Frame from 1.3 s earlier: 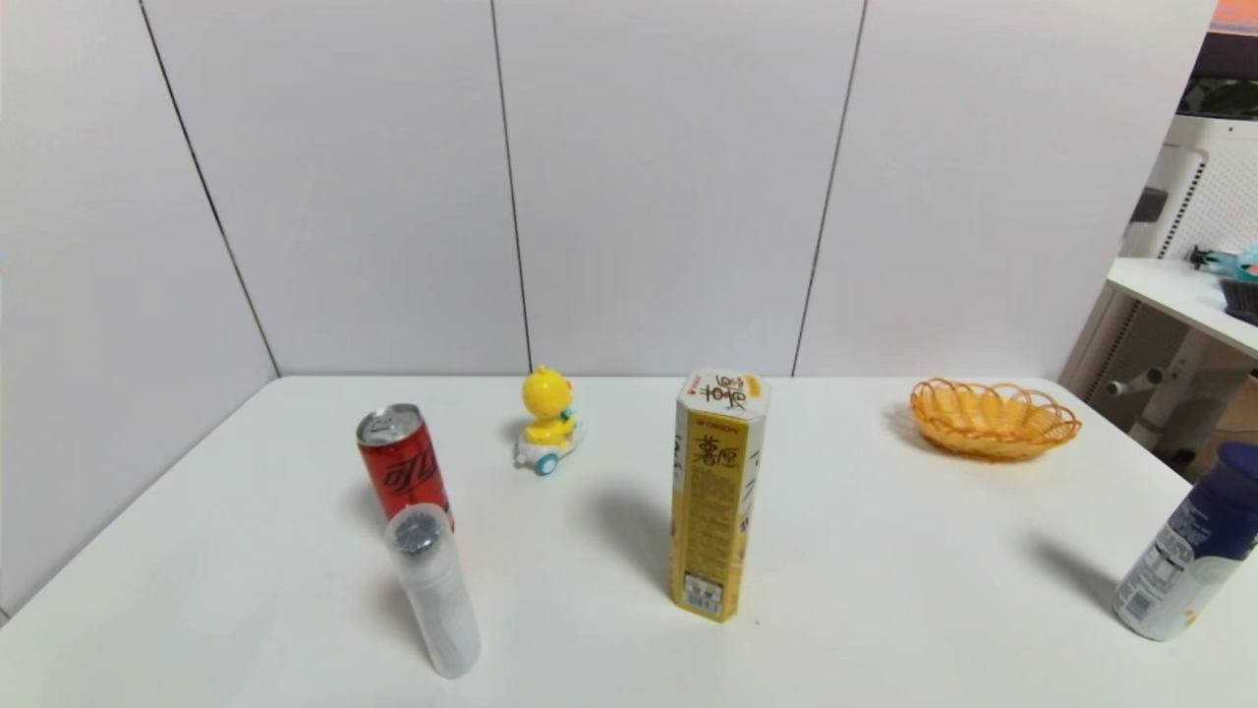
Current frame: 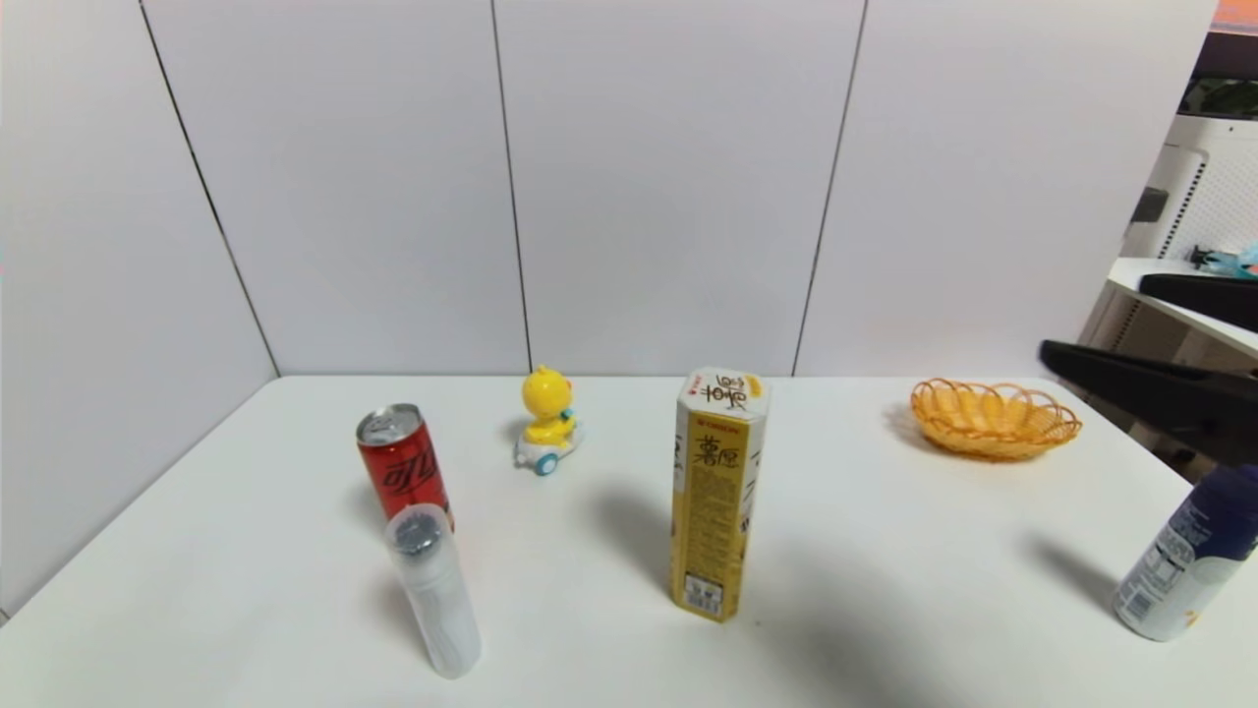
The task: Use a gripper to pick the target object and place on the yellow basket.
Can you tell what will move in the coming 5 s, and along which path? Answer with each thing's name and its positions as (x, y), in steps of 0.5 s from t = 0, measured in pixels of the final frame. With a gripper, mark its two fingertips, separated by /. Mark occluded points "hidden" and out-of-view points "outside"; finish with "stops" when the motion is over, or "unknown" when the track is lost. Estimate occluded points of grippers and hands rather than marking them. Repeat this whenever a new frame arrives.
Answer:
yellow snack box: (715, 496) (715, 496) (715, 496) (715, 496) (715, 496) (721, 480) (757, 399) (811, 337) (898, 322) (984, 306) (1030, 303)
robot's right gripper: (1040, 346)/(1142, 283) (804, 457)/(882, 380) (757, 502)/(831, 422) (713, 483)/(787, 411) (675, 458)/(749, 396) (684, 447)/(730, 409) (705, 402)/(741, 376) (814, 269)/(854, 250) (981, 183)/(1031, 168) (1044, 224)/(1096, 213) (1019, 265)/(1068, 260)

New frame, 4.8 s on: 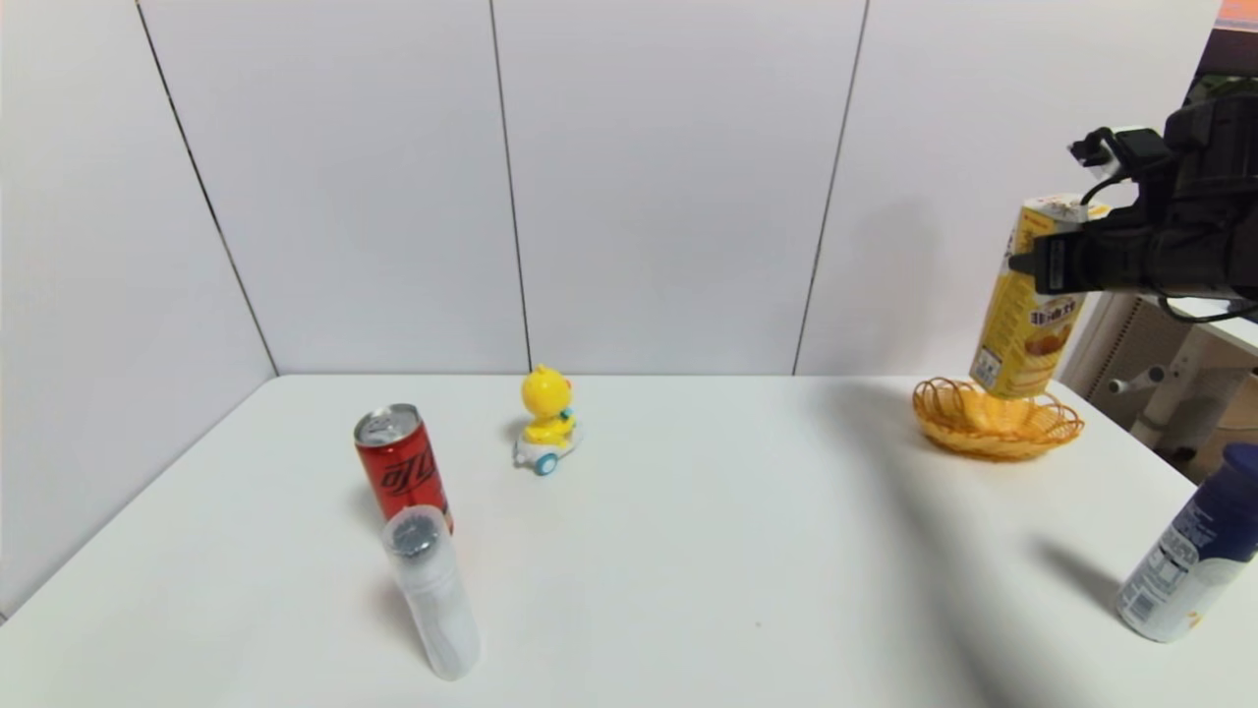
yellow snack box: (1036, 297) (1021, 313) (1006, 330) (1002, 343) stops
robot's right gripper: (1030, 258)/(1080, 252) (1007, 276)/(1053, 272) (994, 294)/(1039, 292) (994, 296)/(1039, 294) (982, 296)/(1055, 293) (981, 289)/(1069, 285) (997, 284)/(1096, 279) (1076, 311)/(1198, 306) (1234, 461)/outside outside outside

